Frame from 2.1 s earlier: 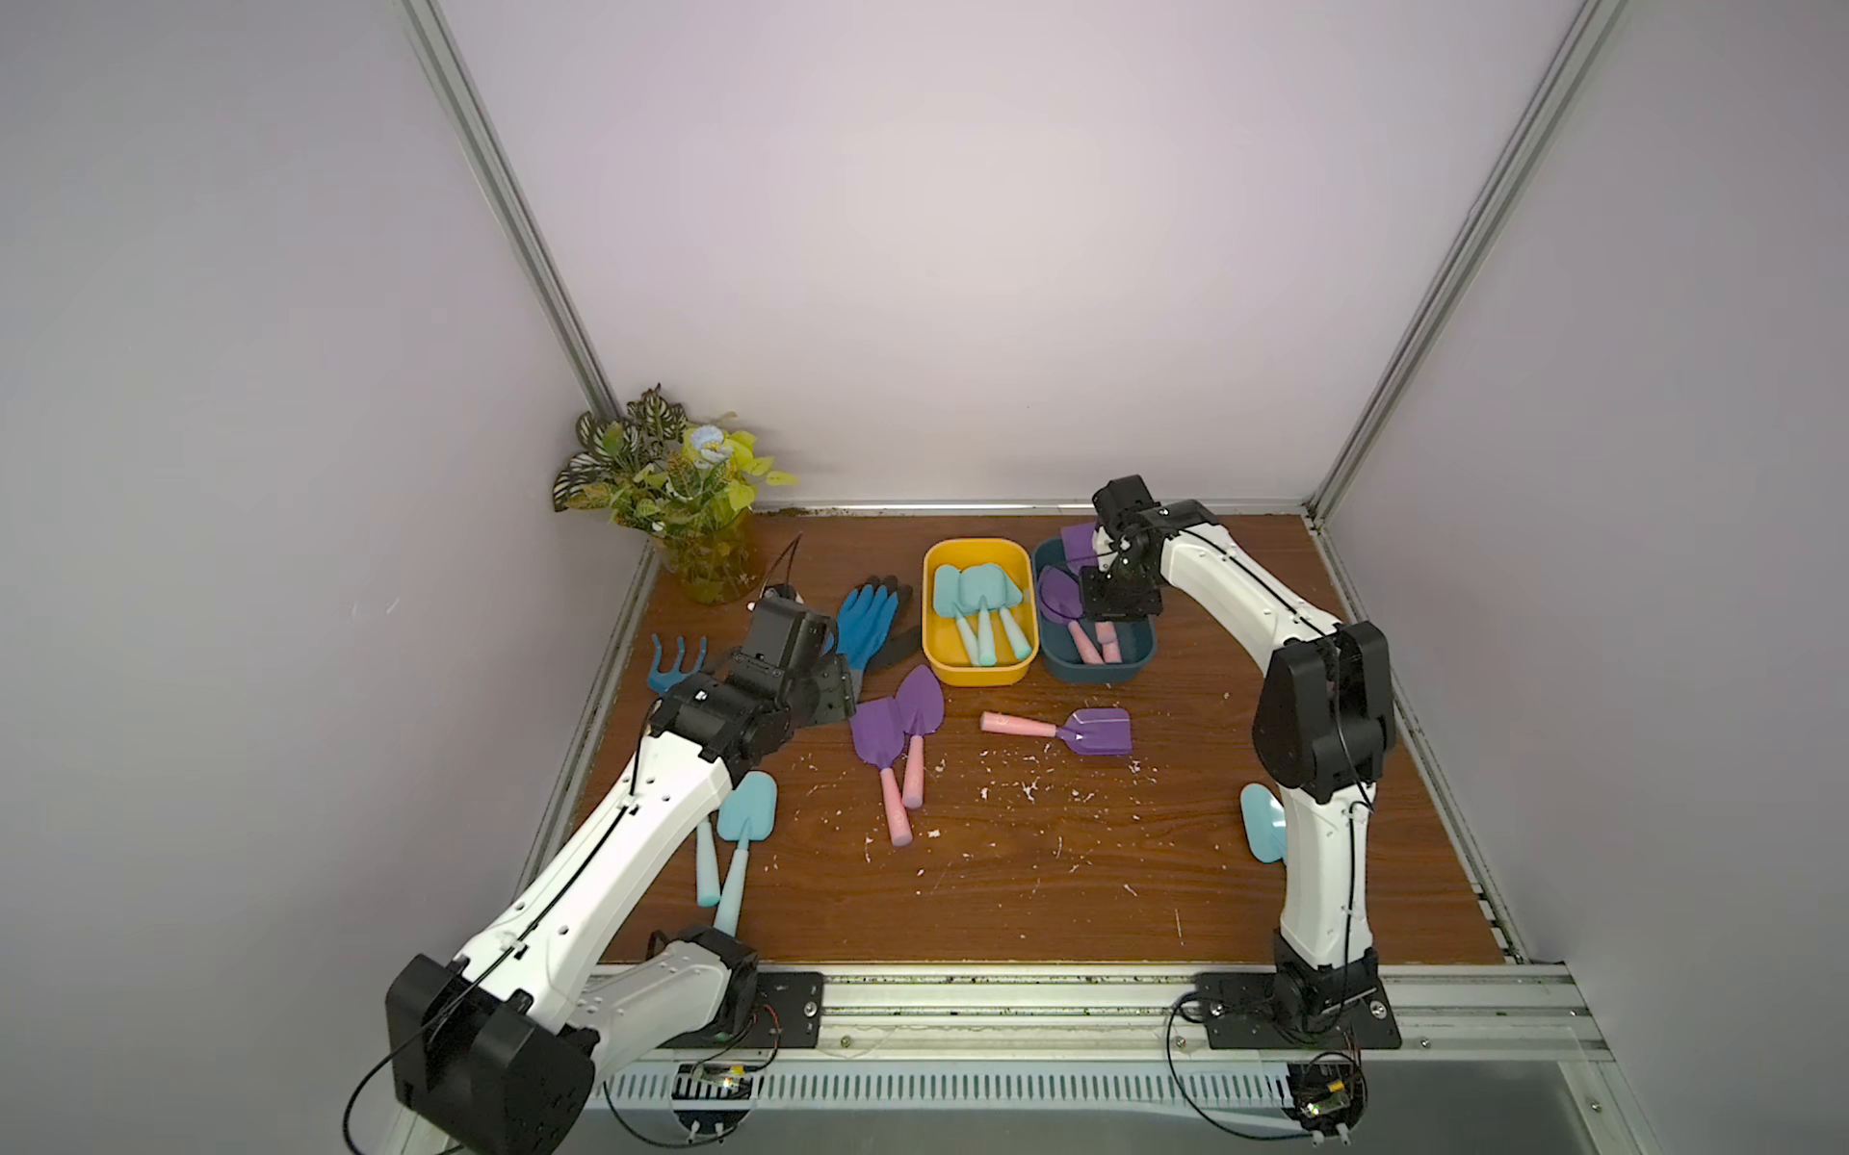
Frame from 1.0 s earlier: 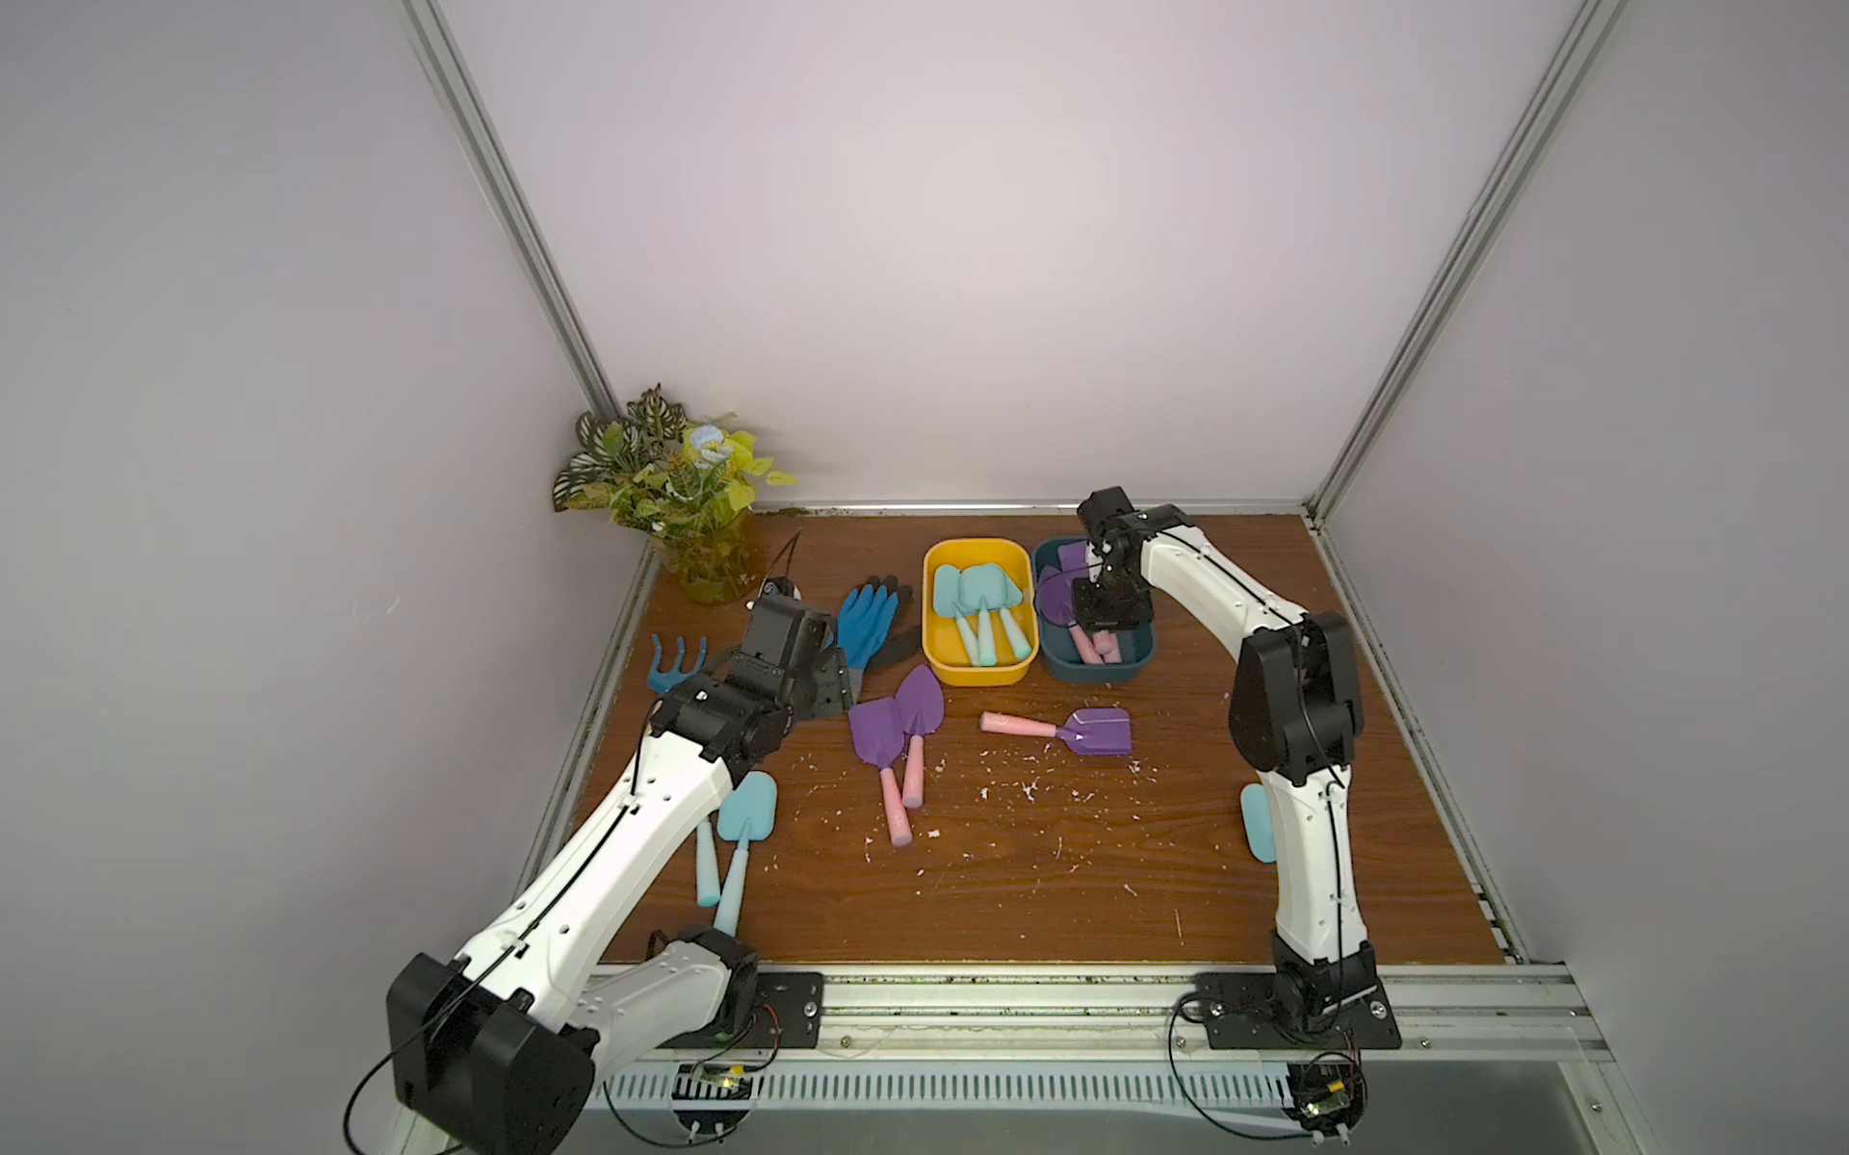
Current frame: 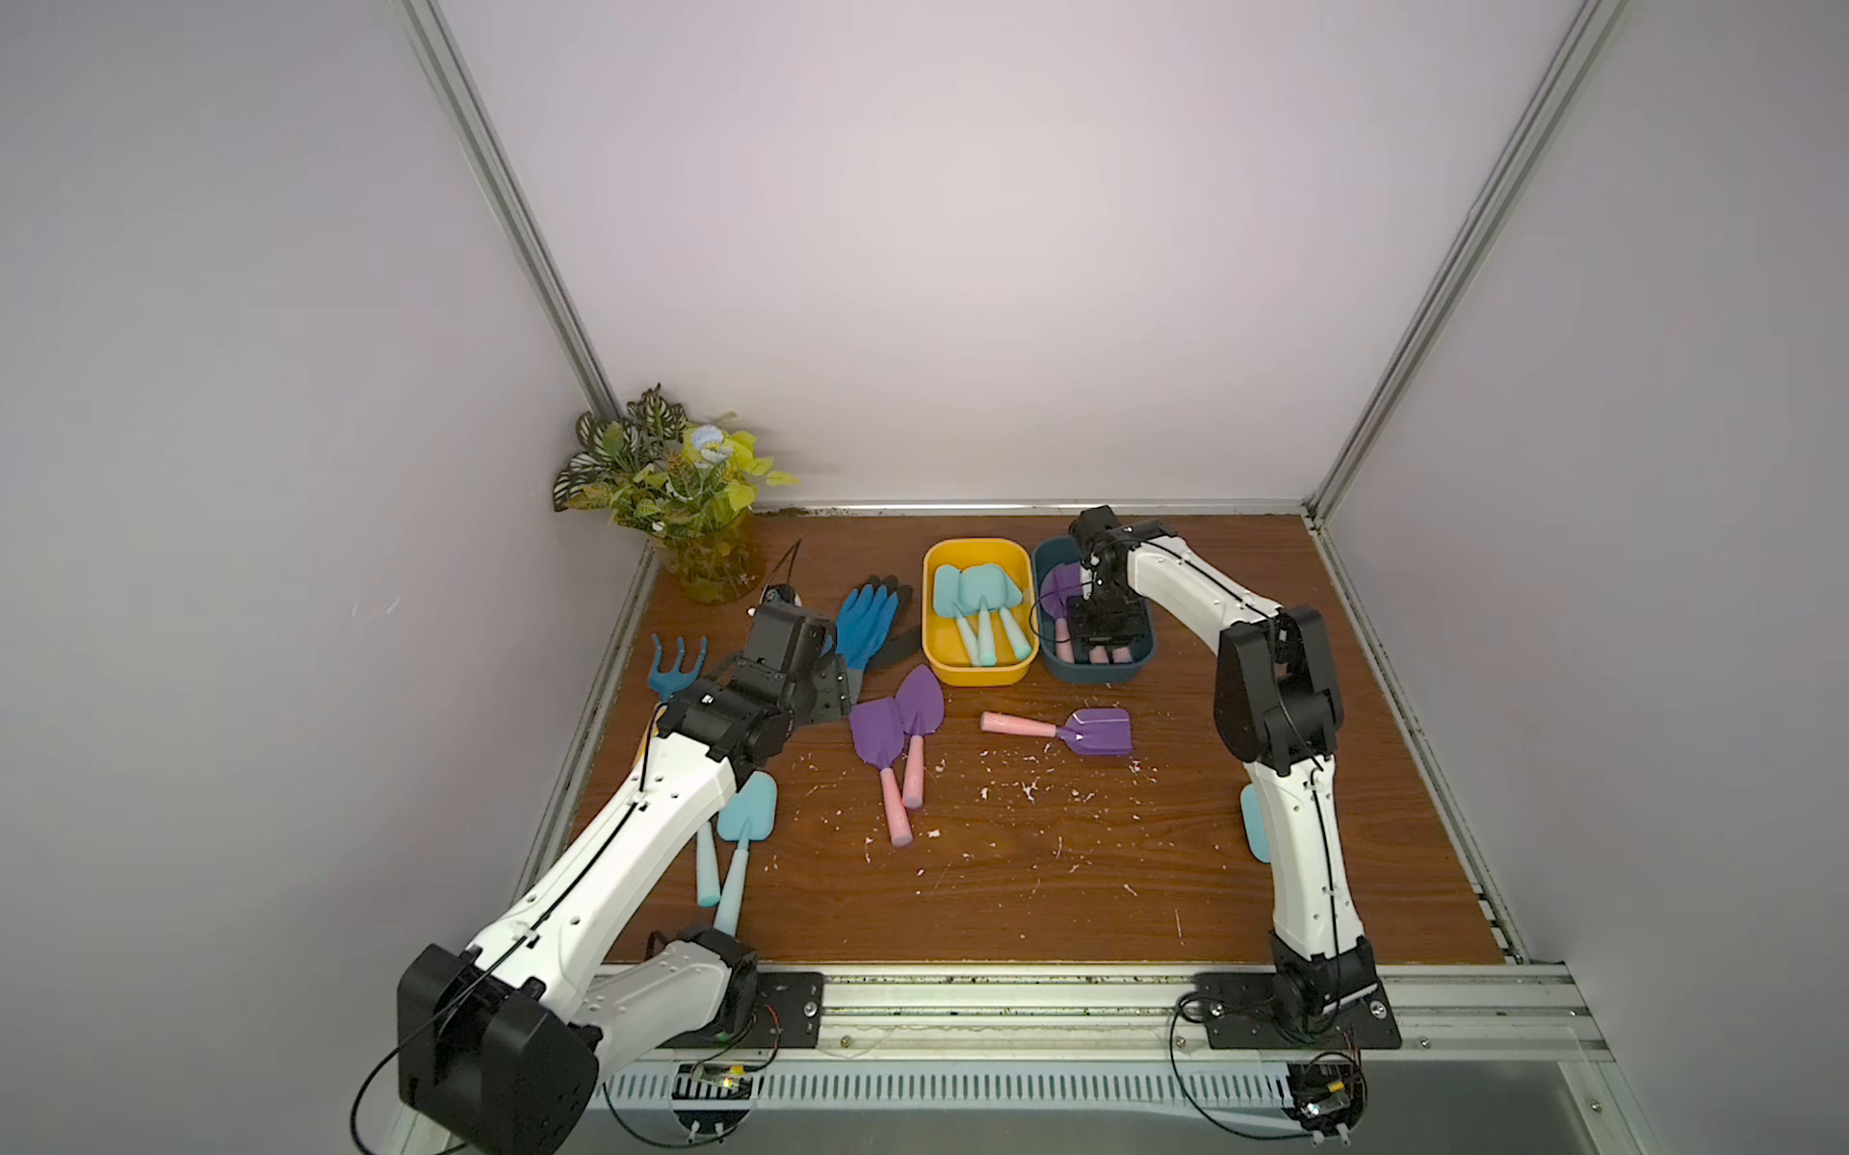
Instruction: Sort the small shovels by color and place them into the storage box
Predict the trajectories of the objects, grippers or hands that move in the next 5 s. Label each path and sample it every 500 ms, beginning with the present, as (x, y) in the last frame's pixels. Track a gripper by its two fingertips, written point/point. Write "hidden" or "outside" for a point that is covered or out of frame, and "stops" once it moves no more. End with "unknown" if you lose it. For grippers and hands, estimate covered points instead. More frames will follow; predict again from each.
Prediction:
robot's left gripper: (781, 683)/(835, 673) (777, 680)/(832, 670) (761, 694)/(817, 682) (742, 737)/(800, 720) (744, 782)/(798, 758) (743, 830)/(796, 798) (727, 851)/(784, 821) (734, 869)/(784, 844) (738, 886)/(788, 858) (755, 896)/(790, 875) (768, 900)/(793, 885)
robot's right gripper: (1087, 645)/(1102, 644) (1081, 638)/(1106, 637) (1089, 583)/(1117, 581) (1110, 622)/(1140, 621) (1109, 656)/(1137, 656) (1099, 671)/(1126, 670) stops

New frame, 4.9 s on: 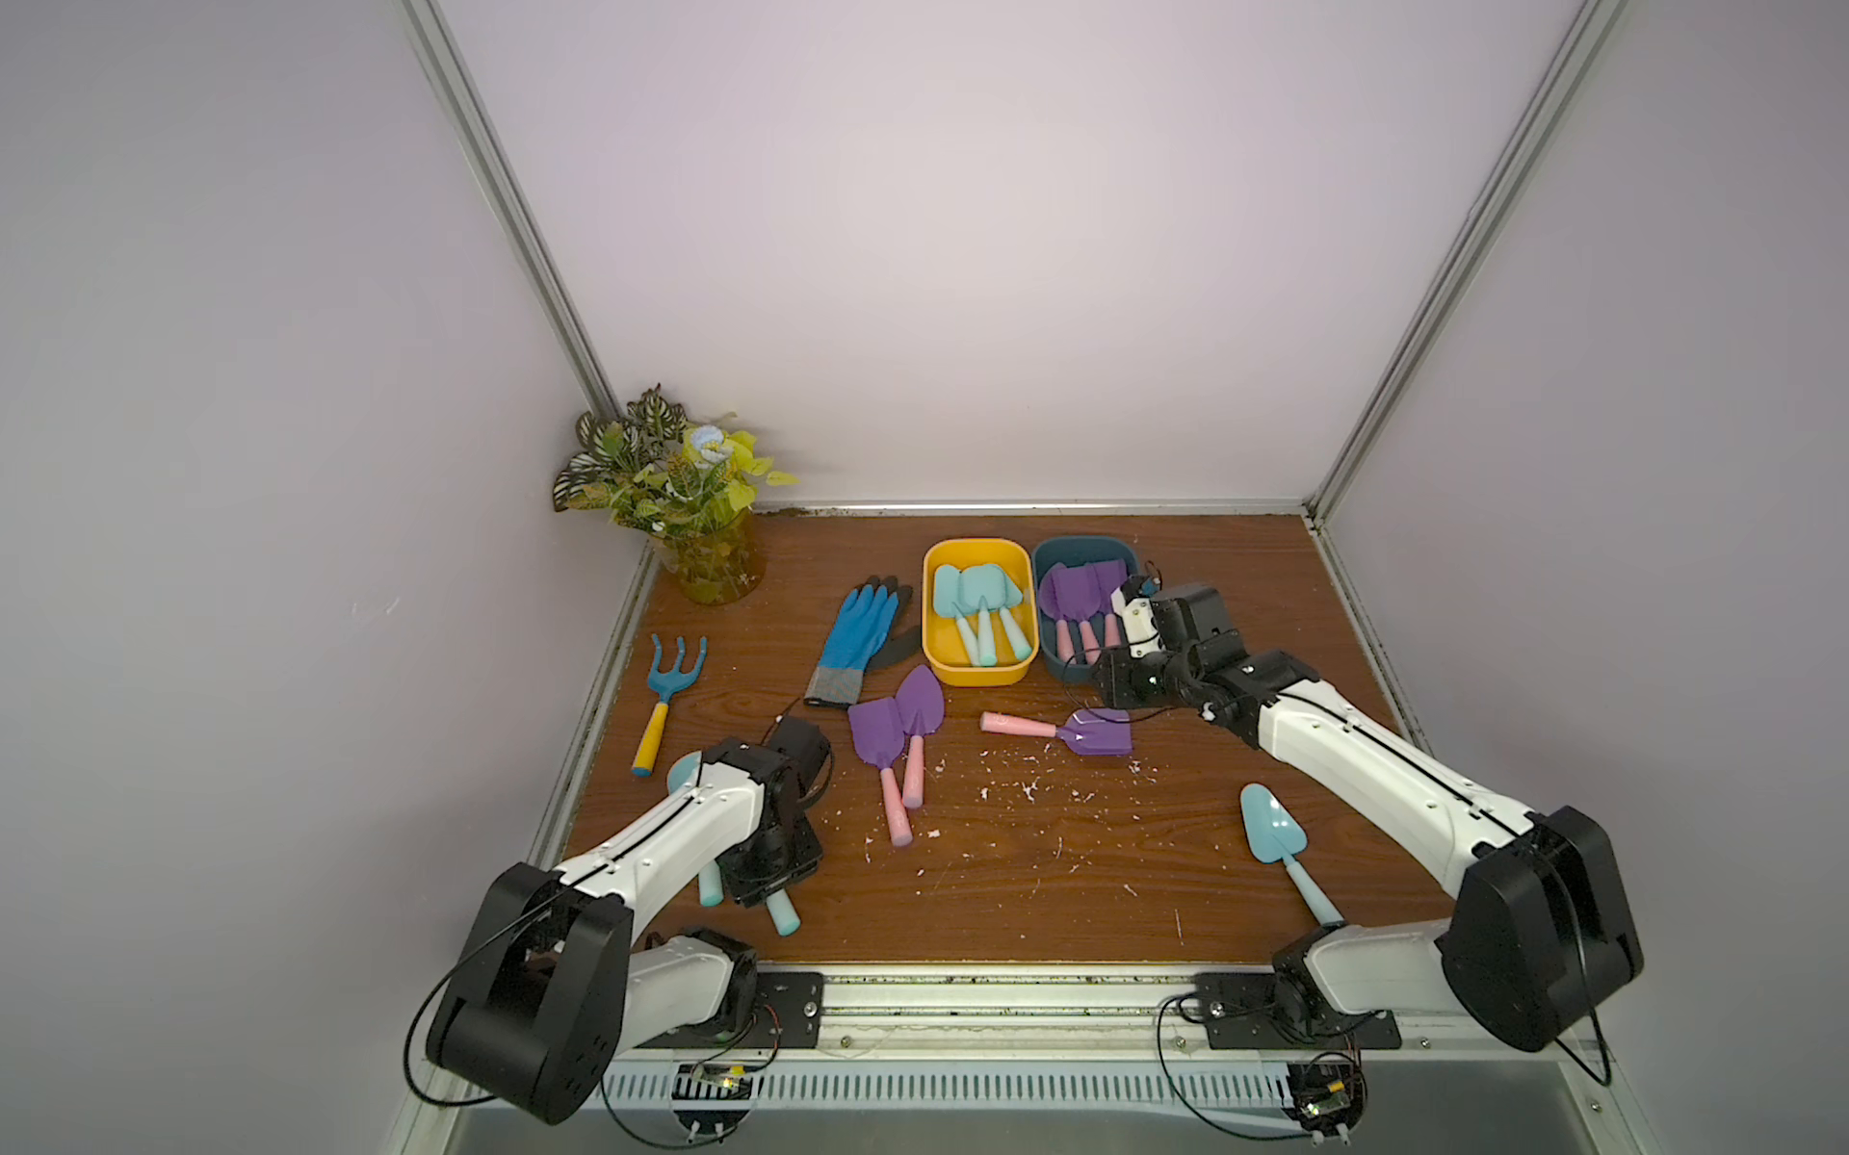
light blue square shovel: (760, 855) (767, 847) (787, 770) (859, 642) (903, 611) (937, 607) (965, 604) stops
robot's left gripper: (765, 900)/(795, 882) (774, 895)/(790, 885) (793, 811)/(809, 802) (849, 663)/(866, 659) (931, 597)/(947, 597) (961, 604)/(975, 606) (960, 620)/(974, 622) (955, 628)/(969, 630) stops
robot's right gripper: (1090, 671)/(1115, 670) (1091, 673)/(1114, 672) (1097, 668)/(1120, 668) (1117, 672)/(1142, 672) (1130, 677)/(1156, 678) (1132, 680)/(1158, 681) (1135, 689)/(1161, 690) stops

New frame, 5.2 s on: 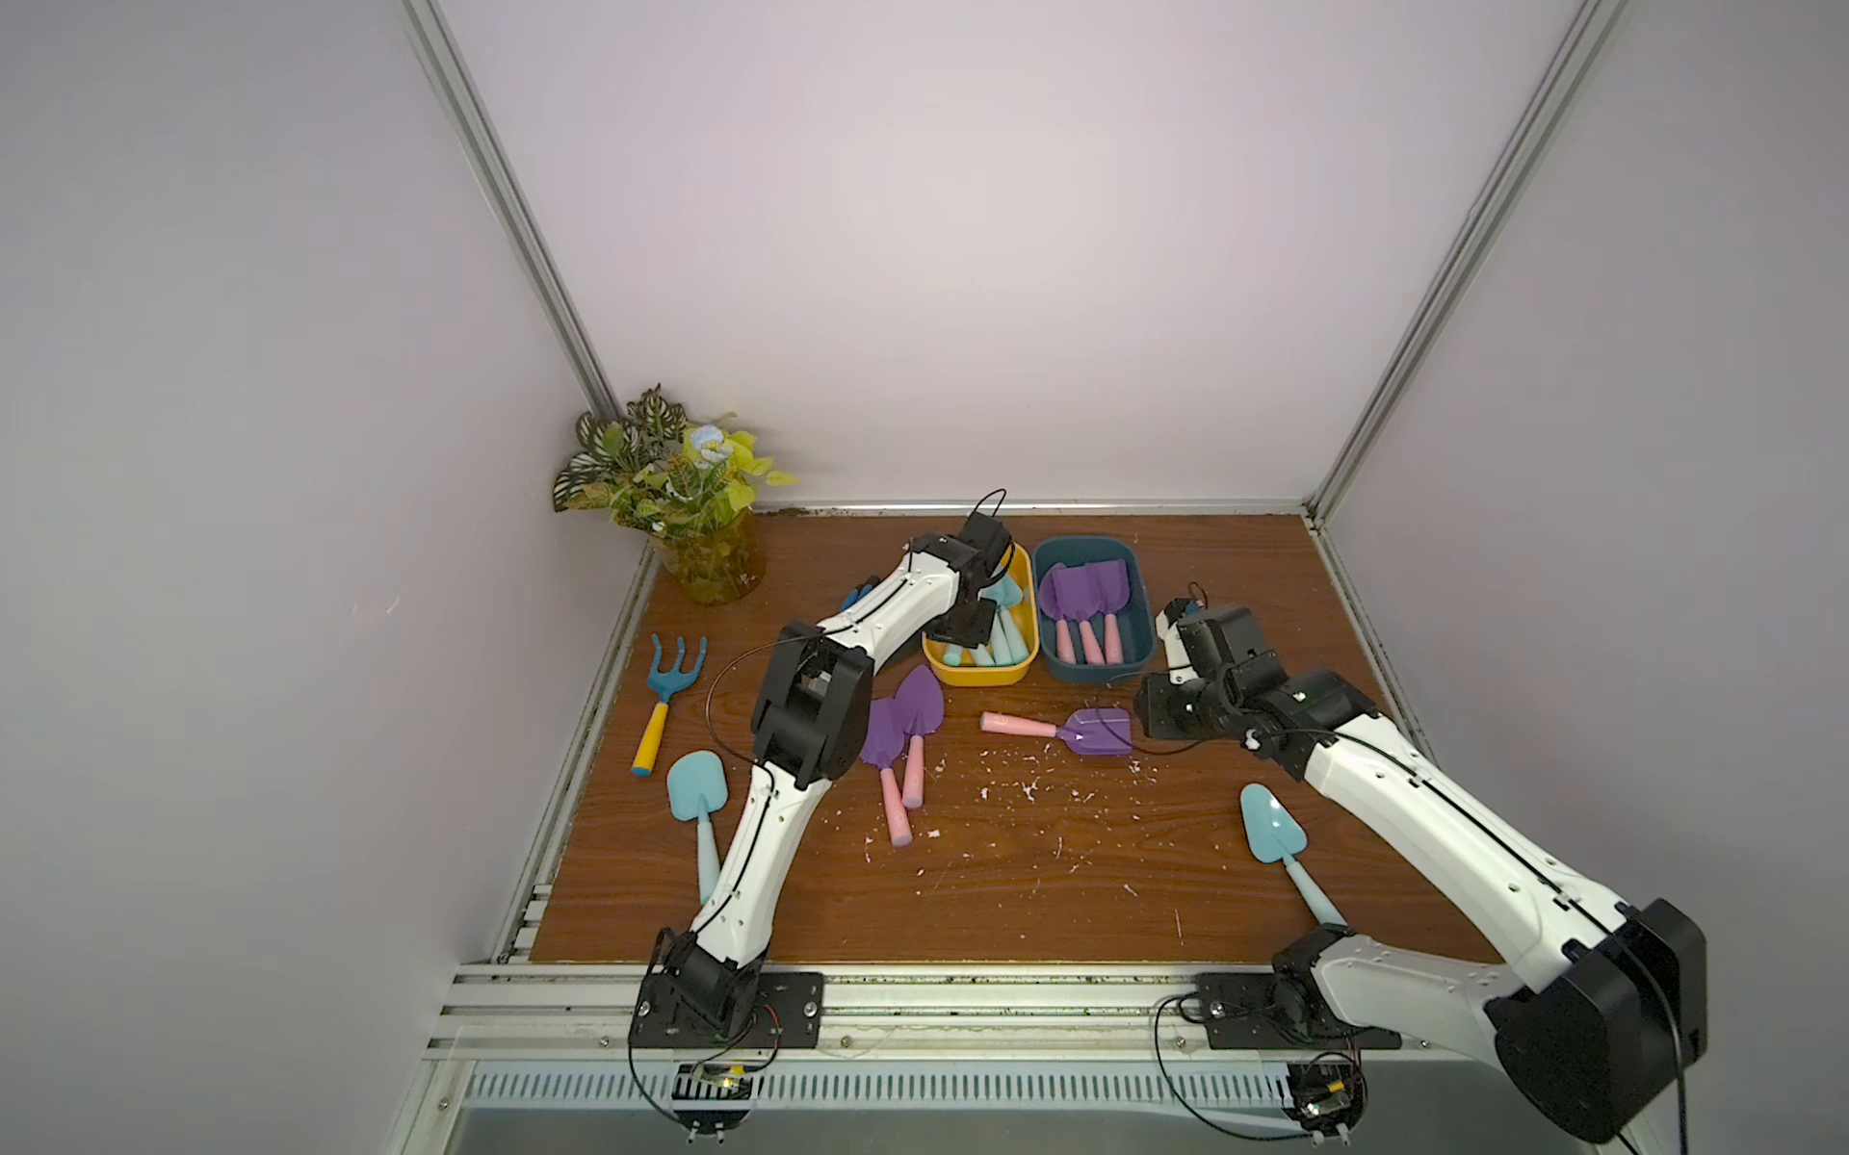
robot's left gripper: (952, 637)/(969, 640) (945, 624)/(978, 629) (926, 567)/(974, 572) (875, 672)/(924, 680) (872, 706)/(920, 713) (884, 717)/(931, 722) (897, 733)/(943, 737) stops
robot's right gripper: (1135, 699)/(1161, 700) (1134, 699)/(1162, 700) (1139, 705)/(1169, 707) (1175, 735)/(1214, 745) (1202, 670)/(1252, 660) (1282, 739)/(1330, 705) (1283, 864)/(1321, 820) (1271, 852)/(1308, 819) (1328, 747)/(1374, 737) (1374, 647)/(1431, 646) (1296, 789)/(1344, 812)

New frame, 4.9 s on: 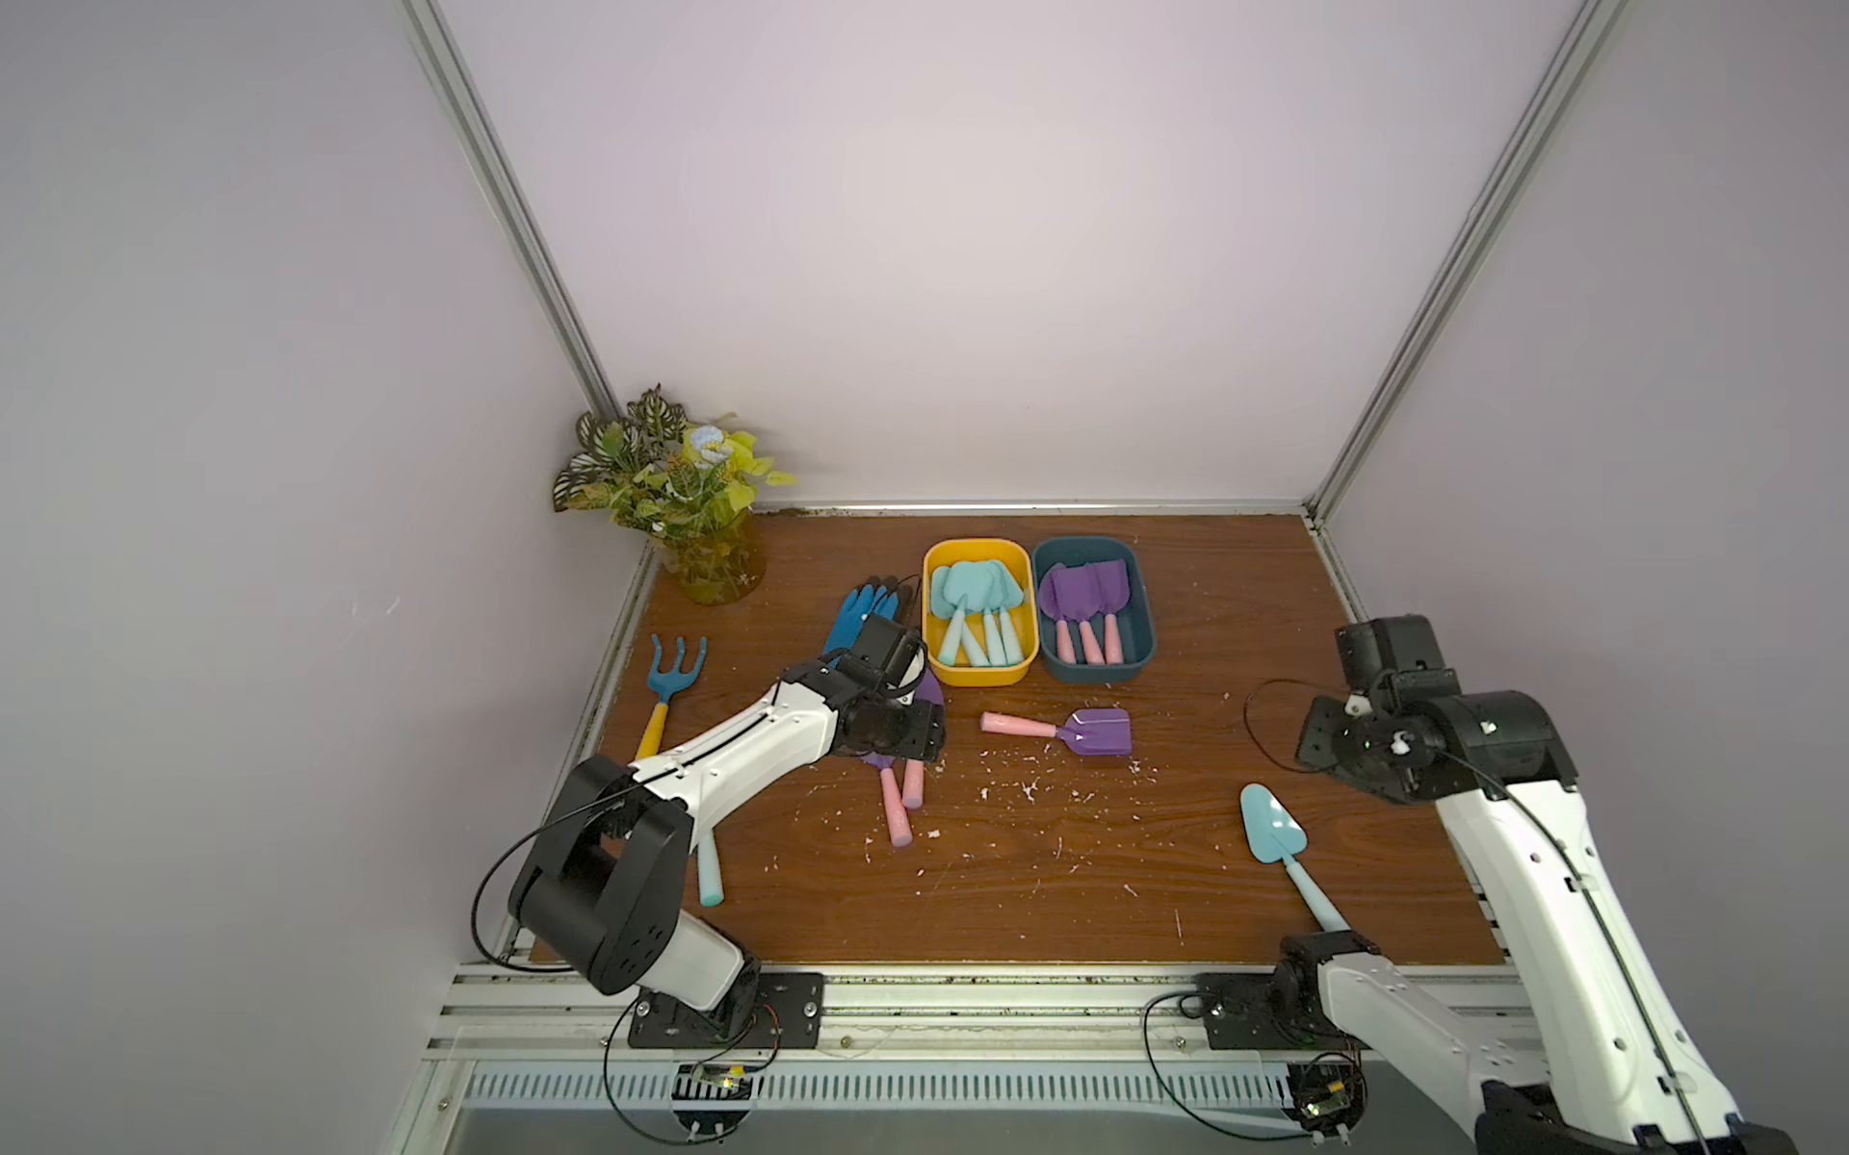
light blue pointed shovel: (1283, 849) (1283, 849) (1283, 849) (1283, 849) (1283, 849) (1283, 849) (1285, 847) (1289, 845) (1283, 833) (1242, 783) (1220, 761)
robot's right gripper: (1312, 737)/(1360, 756) (1279, 832)/(1334, 866) (1252, 826)/(1314, 851) (1232, 811)/(1284, 828) (1233, 803)/(1273, 814) (1235, 796)/(1269, 805) (1237, 797)/(1262, 802) (1249, 796)/(1258, 798) (1241, 776)/(1244, 776) (1191, 723)/(1193, 723) (1148, 705)/(1171, 706)

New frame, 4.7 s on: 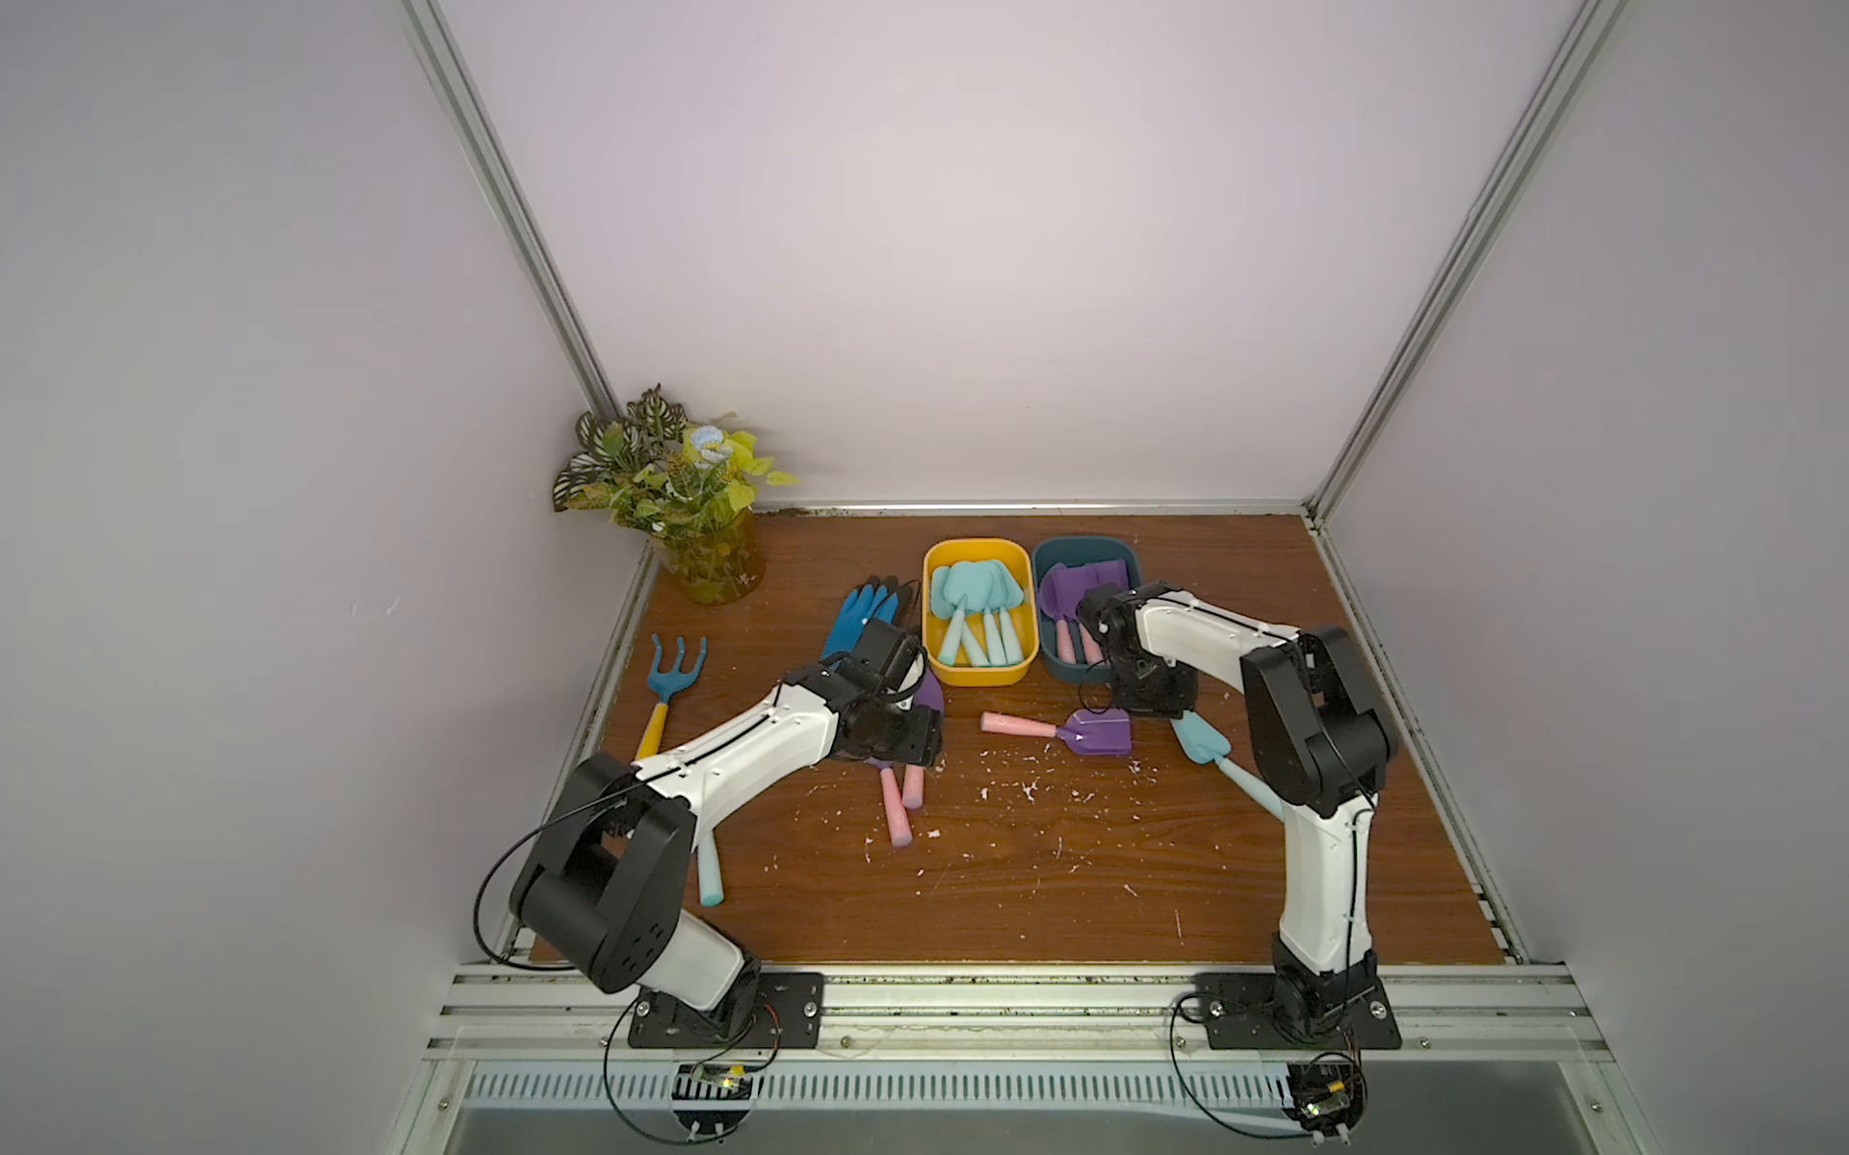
light blue pointed shovel: (1225, 762) (1216, 759) (1219, 759) (1222, 759) (1220, 758) (1219, 757) (1217, 757) (1219, 752) (1223, 728) (1213, 636) (1155, 567)
robot's left gripper: (897, 740)/(941, 742) (896, 739)/(940, 742) (879, 742)/(924, 744) (870, 744)/(916, 746) (867, 748)/(913, 750) (867, 748)/(913, 750) (865, 748)/(910, 750) (864, 747)/(910, 750) (859, 737)/(906, 740) (853, 696)/(901, 693) (837, 676)/(887, 665)
robot's right gripper: (1168, 712)/(1179, 713) (1139, 697)/(1171, 699) (1179, 742)/(1232, 737) (1186, 730)/(1237, 709) (1215, 796)/(1256, 761) (1213, 789)/(1254, 760) (1213, 781)/(1239, 763) (1215, 780)/(1226, 772) (1231, 750)/(1243, 743) (1220, 642)/(1235, 638) (1143, 587)/(1157, 588)

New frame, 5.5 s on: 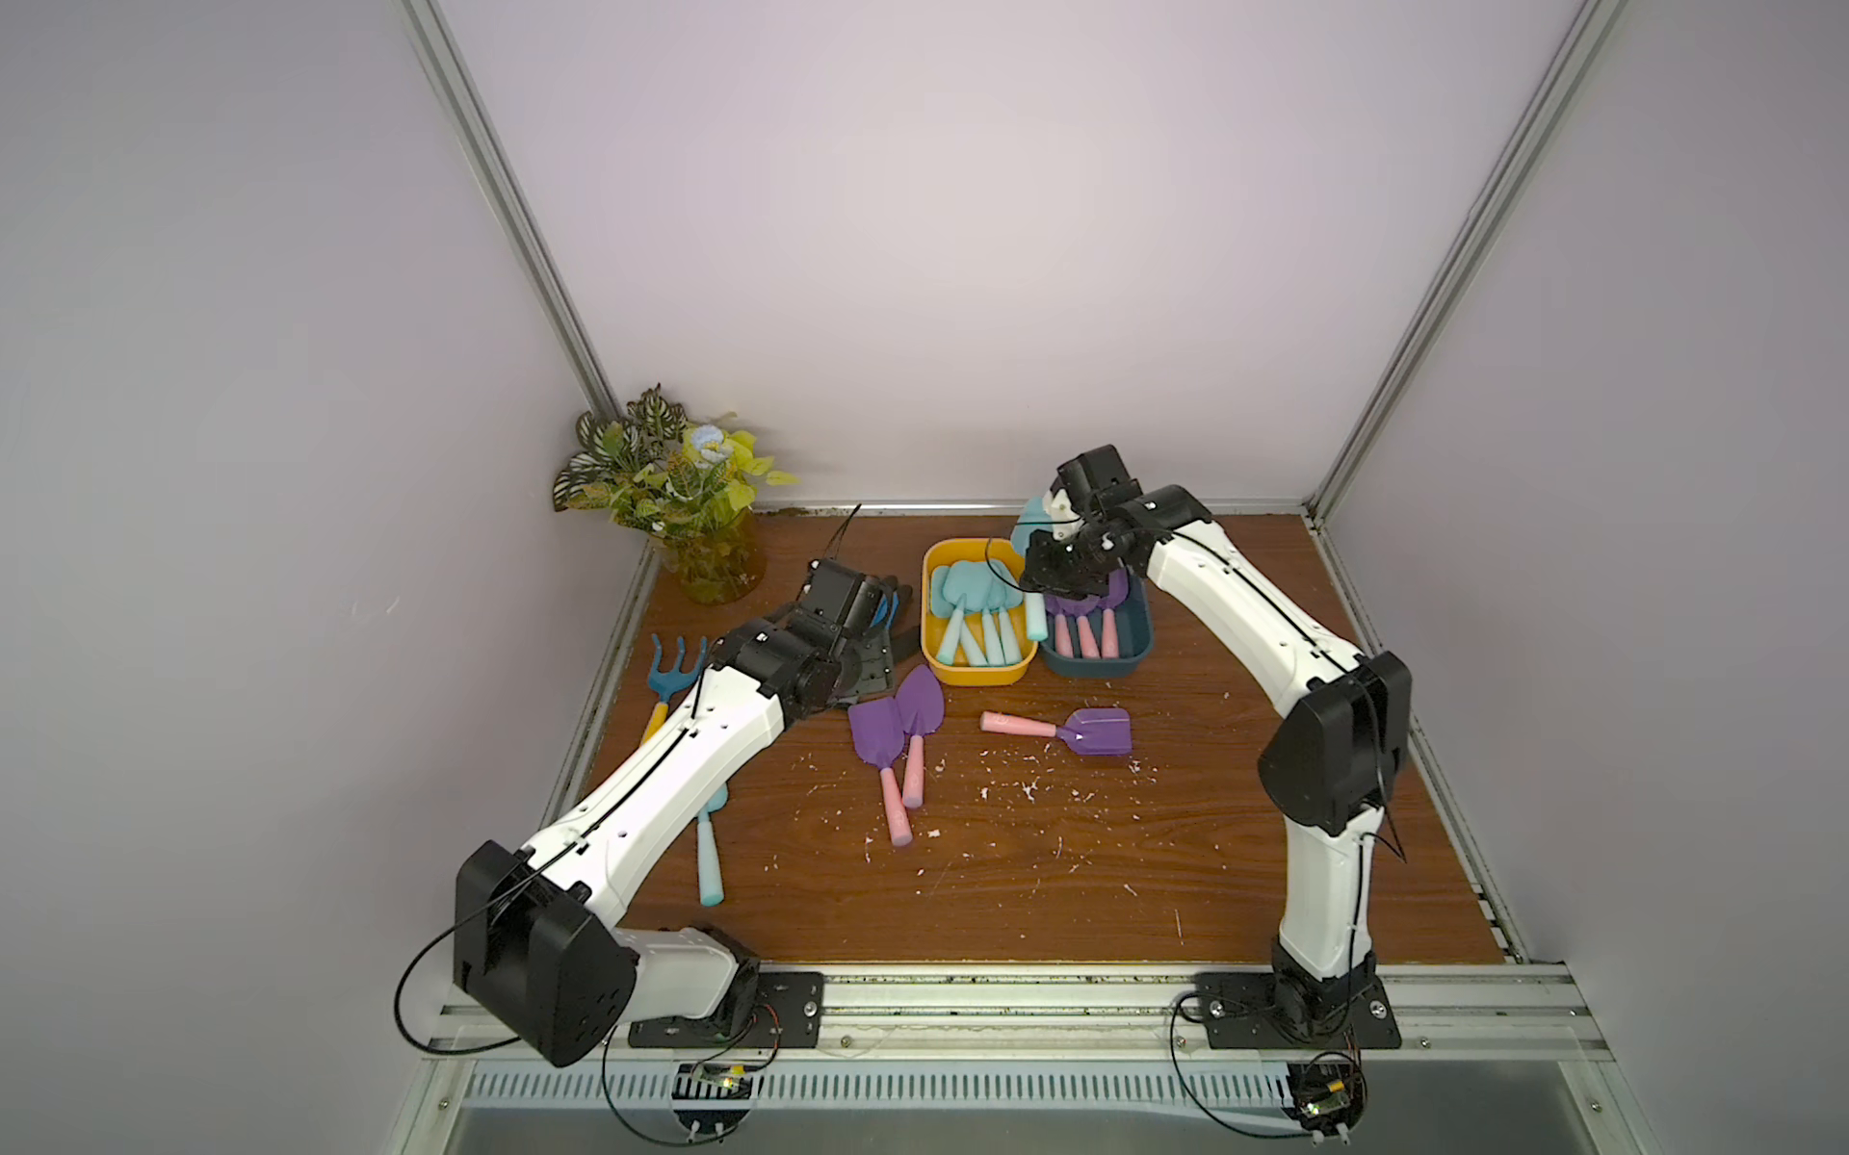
light blue pointed shovel: (1031, 560) (972, 579) (966, 592) stops
robot's left gripper: (828, 669)/(881, 658) (814, 667)/(869, 659) (810, 668)/(865, 661) (808, 670)/(864, 662) (805, 669)/(862, 661) (803, 668)/(860, 659) (800, 670)/(857, 661) (796, 689)/(853, 678) (777, 759)/(832, 741) (781, 789)/(834, 771) (827, 804)/(877, 787)
robot's right gripper: (1023, 579)/(1035, 581) (960, 591)/(972, 593) (973, 604)/(985, 606) (976, 612)/(987, 614) (975, 613)/(987, 615) (972, 613)/(990, 615) (972, 592)/(993, 594) (1019, 535)/(1050, 539) (1071, 653)/(1102, 652) (1083, 673)/(1113, 670) (1088, 685)/(1118, 681)

